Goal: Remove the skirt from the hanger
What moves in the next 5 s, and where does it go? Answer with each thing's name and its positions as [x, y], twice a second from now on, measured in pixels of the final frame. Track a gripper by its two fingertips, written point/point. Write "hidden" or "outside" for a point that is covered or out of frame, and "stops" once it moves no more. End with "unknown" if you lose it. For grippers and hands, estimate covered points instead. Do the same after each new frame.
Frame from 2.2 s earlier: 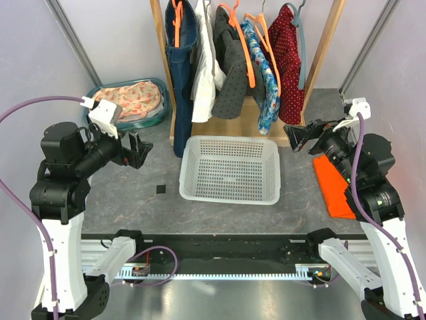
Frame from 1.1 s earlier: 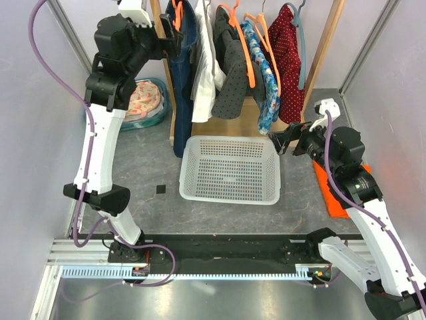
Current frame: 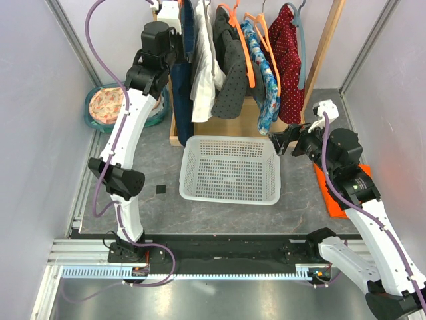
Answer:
blue denim skirt: [183, 72] [179, 71] [169, 96] [165, 124] [166, 143] [168, 162] [173, 159] [182, 152] [186, 147] [190, 128] [190, 119]
orange plastic hanger: [178, 19] [176, 17] [171, 44] [171, 76] [169, 97] [167, 119] [168, 118] [172, 119] [172, 114] [171, 94] [170, 90]
white skirt: [208, 67] [207, 67] [209, 68] [209, 68] [205, 65] [200, 62] stops
left gripper: [182, 39]/[177, 36] [178, 39]/[173, 36] [166, 70]/[161, 66] [157, 104]/[152, 99] [153, 126]/[148, 121] [148, 147]/[144, 142] [152, 145]/[148, 141] [163, 140]/[159, 135] [166, 133]/[162, 127] [167, 115]/[163, 109] [167, 110]/[163, 105]
right gripper: [269, 135]/[280, 155] [269, 133]/[280, 154] [269, 125]/[279, 146] [255, 113]/[264, 131] [231, 102]/[237, 115] [206, 90]/[210, 98] [200, 82]/[205, 90] [184, 91]/[191, 102] [195, 103]/[208, 127] [178, 149]/[197, 173] [145, 190]/[158, 208]

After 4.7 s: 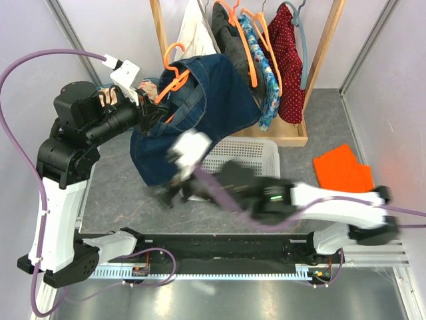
blue denim skirt: [190, 120] [190, 119] [189, 119] [185, 127] [190, 125] [199, 109] [206, 99] [208, 99] [206, 112] [206, 132] [208, 145]
orange plastic hanger: [170, 90] [169, 89] [168, 90] [167, 98] [161, 106] [151, 97] [147, 92] [151, 92] [155, 105] [157, 127] [160, 136]
white perforated basket: [230, 170] [230, 170] [230, 170] [230, 170] [231, 168] [235, 164] [238, 161] [238, 163] [232, 178] [230, 183] [230, 183]
left gripper: [168, 111]/[164, 105] [167, 110]/[163, 105] [165, 111]/[161, 106] [165, 118]/[161, 113] [165, 120]/[161, 115] [157, 109]/[153, 104] [152, 102]/[148, 97] [156, 101]/[152, 97] [159, 114]/[155, 109] [161, 134]/[157, 129] [164, 143]/[160, 138]
right gripper: [152, 191]/[165, 207] [139, 189]/[152, 209] [132, 182]/[146, 200] [137, 186]/[149, 197] [167, 188]/[173, 192] [188, 174]/[192, 180] [204, 165]/[208, 171] [212, 166]/[216, 170] [208, 179]/[213, 182] [220, 137]/[226, 158] [198, 127]/[202, 152]

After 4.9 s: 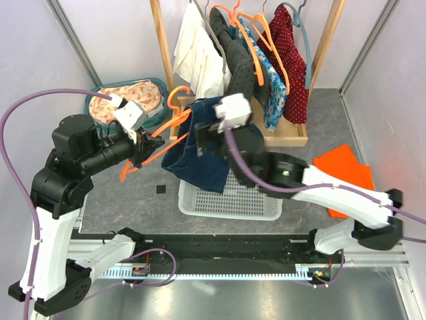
blue denim skirt: [208, 144] [208, 148] [210, 151] [230, 153] [244, 157] [235, 173] [221, 198] [225, 201] [226, 204] [225, 199] [225, 191]
orange plastic hanger: [160, 135] [162, 138] [164, 140] [158, 136] [154, 122] [153, 94] [154, 93] [154, 93] [155, 92] [157, 88] [161, 71]
white perforated basket: [230, 183] [230, 183] [230, 183] [230, 183] [230, 183] [229, 188] [225, 202] [225, 203] [225, 203] [224, 198] [224, 189]
left gripper: [164, 142]/[160, 137] [164, 147]/[160, 142] [163, 151]/[159, 146] [152, 151]/[148, 146] [145, 139]/[141, 135] [148, 110]/[144, 105] [150, 109]/[146, 104] [149, 109]/[145, 105] [150, 109]/[146, 104] [153, 104]/[149, 100] [160, 87]/[156, 83]
right gripper: [196, 127]/[200, 155] [205, 127]/[208, 144] [215, 128]/[217, 134] [237, 125]/[239, 131] [242, 133]/[245, 138] [222, 159]/[226, 162] [238, 161]/[240, 167] [225, 173]/[228, 178] [221, 188]/[226, 192] [228, 191]/[234, 195] [229, 184]/[235, 188]

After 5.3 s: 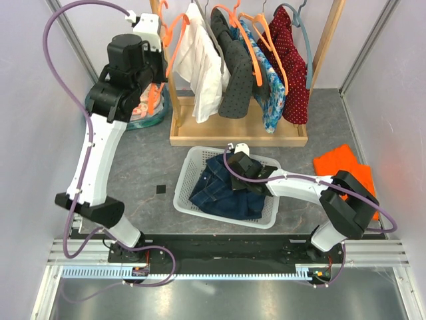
orange plastic hanger: [165, 53] [169, 44] [170, 36] [168, 32] [168, 34] [170, 40] [168, 37] [169, 36] [172, 34] stops
left gripper: [166, 68]/[162, 65] [173, 57]/[168, 54] [176, 47]/[171, 44] [174, 44]/[169, 41] [175, 47]/[168, 45] [160, 25]/[109, 22] [194, 27]/[141, 19] [233, 32]/[191, 21] [210, 29]/[197, 27] [218, 13]/[176, 11] [224, 25]/[202, 21]
right gripper: [232, 185]/[238, 189] [234, 187]/[239, 190] [235, 188]/[241, 191] [239, 190]/[244, 193] [241, 192]/[247, 196] [233, 171]/[233, 197] [230, 179]/[234, 198] [227, 189]/[238, 200] stops

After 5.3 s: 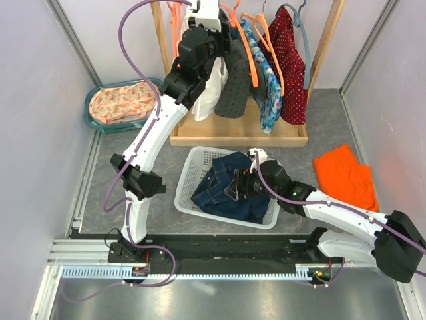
white skirt: [204, 63] [202, 58] [201, 55] [196, 58] [183, 75] [173, 100] [178, 115] [177, 117] [177, 119] [175, 121] [248, 129]
grey hanger: [212, 35] [208, 33] [204, 30] [195, 30] [177, 45] [165, 70] [171, 84] [171, 87] [171, 89] [172, 89] [175, 83]
left gripper: [226, 31]/[214, 27] [216, 38]/[210, 35] [210, 41]/[205, 38] [200, 45]/[194, 42] [175, 64]/[169, 60] [155, 89]/[150, 85] [162, 100]/[156, 96] [161, 103]/[156, 99] [161, 106]/[155, 102] [163, 106]/[157, 101] [166, 99]/[161, 94]
right gripper: [225, 191]/[236, 200] [225, 191]/[236, 201] [225, 191]/[236, 200] [226, 188]/[237, 199] [225, 174]/[238, 188] [193, 172]/[209, 190] [158, 187]/[178, 200] [157, 174]/[172, 184] [156, 161]/[166, 169] [171, 137]/[177, 143] [341, 88]/[339, 96]

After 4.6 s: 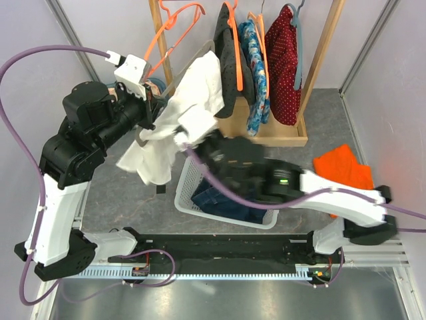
white skirt: [174, 121] [262, 130] [276, 174] [206, 166] [229, 181] [225, 188] [229, 188] stops
grey hanger: [173, 89] [176, 81] [174, 78] [174, 73] [174, 73] [174, 73] [174, 73] [174, 73] [175, 70] [181, 54] [181, 30]
left gripper: [164, 105]/[158, 100] [166, 97]/[161, 93] [166, 92]/[160, 88] [168, 87]/[162, 83] [167, 87]/[162, 83] [167, 87]/[162, 83] [167, 87]/[162, 83] [169, 87]/[163, 83] [170, 85]/[165, 81] [178, 72]/[173, 68] [181, 51]/[176, 47]
right gripper: [177, 131]/[182, 136] [372, 81]/[368, 88] [274, 109]/[270, 118] [251, 125]/[248, 132] [235, 130]/[233, 138] [217, 162]/[220, 168] [229, 195]/[235, 199] [218, 185]/[224, 202] [208, 173]/[213, 201] [218, 183]/[223, 194] [226, 194]/[231, 198]

